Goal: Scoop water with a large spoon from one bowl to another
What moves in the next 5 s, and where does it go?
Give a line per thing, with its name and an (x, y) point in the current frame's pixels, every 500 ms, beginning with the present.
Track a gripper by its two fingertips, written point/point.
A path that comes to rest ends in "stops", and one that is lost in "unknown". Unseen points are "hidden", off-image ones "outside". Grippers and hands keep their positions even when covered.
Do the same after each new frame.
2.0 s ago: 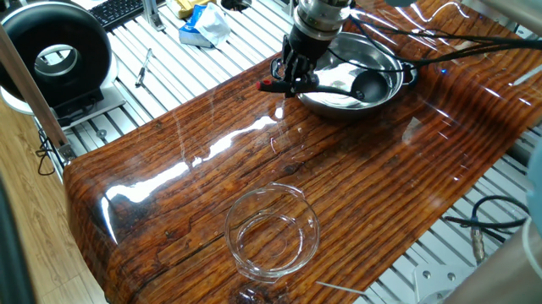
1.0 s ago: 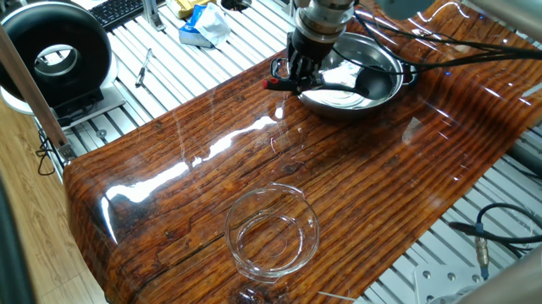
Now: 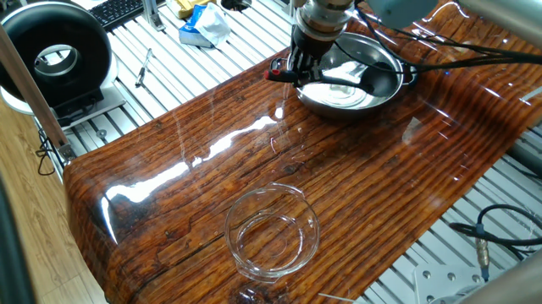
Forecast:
black ladle with red tip: (335, 80) (326, 87) (320, 90) (316, 92) (315, 92) (318, 89) (325, 85) (329, 82) (329, 82) (334, 80) (337, 81)
gripper: (295, 82)/(294, 82) (286, 88)/(286, 88) (279, 89)/(279, 88) (274, 91)/(274, 91) (272, 91)/(272, 91) (277, 87)/(277, 87) (285, 79)/(285, 79) (290, 76)/(290, 75) (294, 76)/(294, 76) (309, 76)/(309, 75) (314, 78)/(314, 77)

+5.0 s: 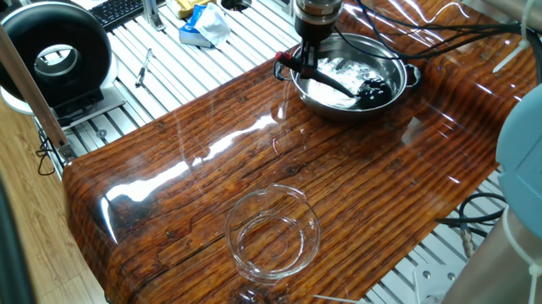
black ladle with red tip: (337, 81) (338, 83) (337, 83) (333, 84) (329, 85) (328, 86) (329, 86) (329, 85) (327, 85) stops
gripper: (314, 78)/(314, 77) (314, 79)/(314, 78) (312, 79)/(312, 79) (304, 80)/(304, 79) (292, 81)/(292, 81) (287, 81)/(287, 80) (288, 80)/(288, 79) (288, 78)/(288, 78) (288, 77)/(288, 77) (285, 78)/(285, 77) (281, 76)/(281, 76)

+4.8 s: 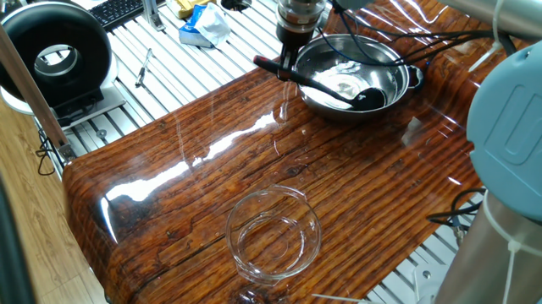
black ladle with red tip: (324, 84) (325, 82) (327, 79) (329, 76) (333, 73) (337, 71) (339, 70) (332, 71) (326, 71) (322, 70) (319, 70)
gripper: (283, 77)/(283, 77) (282, 76)/(282, 76) (289, 70)/(289, 69) (293, 62)/(293, 62) (303, 58)/(303, 58) (312, 55)/(312, 55) (317, 55)/(317, 55) (309, 59)/(309, 59) (301, 60)/(301, 60) (298, 58)/(298, 57) (296, 55)/(296, 55)

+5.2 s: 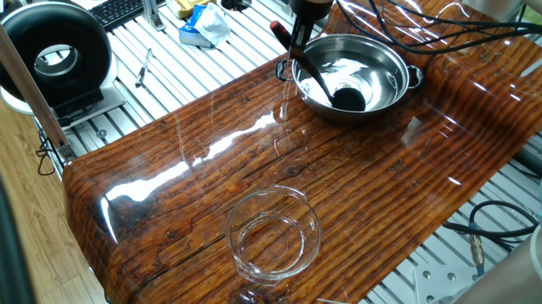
black ladle with red tip: (318, 69) (317, 68) (314, 68) (313, 67) (314, 66) (318, 63) (323, 61) (327, 59) (332, 60) stops
gripper: (295, 54)/(295, 54) (293, 54)/(293, 54) (289, 54)/(290, 54) (287, 52)/(287, 52) (294, 49)/(294, 49) (303, 39)/(303, 39) (307, 37)/(307, 37) (310, 41)/(310, 41) stops

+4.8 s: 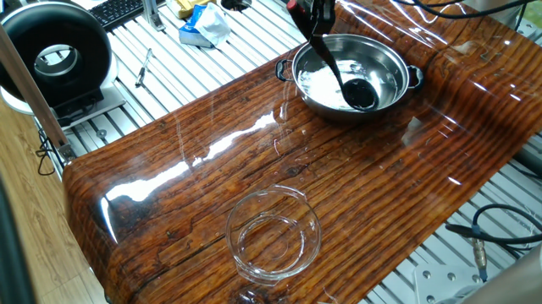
black ladle with red tip: (334, 60) (334, 61) (334, 63) (328, 70) (322, 78) (322, 84) (325, 90) (326, 97) (326, 108) (327, 115) (330, 115)
gripper: (313, 39)/(313, 39) (312, 40)/(312, 39) (314, 39)/(314, 38) (314, 41)/(314, 41) (313, 46)/(313, 45) (313, 51)/(313, 50) (315, 55)/(315, 55) (315, 62)/(315, 62) (315, 70)/(315, 70) (313, 80)/(313, 79) (315, 82)/(316, 81)

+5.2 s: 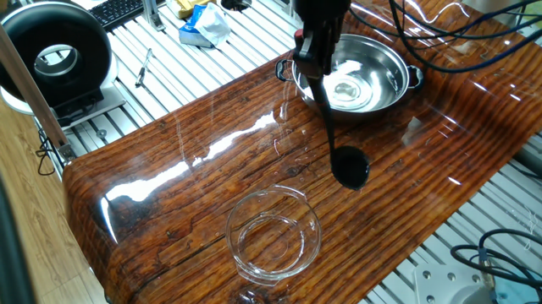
black ladle with red tip: (331, 116) (327, 111) (322, 109) (326, 119) (316, 131) (303, 146) (295, 153) (293, 153) (295, 149) (297, 145) (299, 142)
gripper: (319, 80)/(319, 80) (316, 78)/(316, 78) (311, 78)/(311, 77) (314, 82)/(315, 81) (304, 90)/(304, 89) (292, 103)/(292, 102) (282, 114)/(283, 113) (280, 112)/(281, 111) (285, 108)/(285, 107) (290, 103)/(290, 103) (286, 99)/(286, 99)

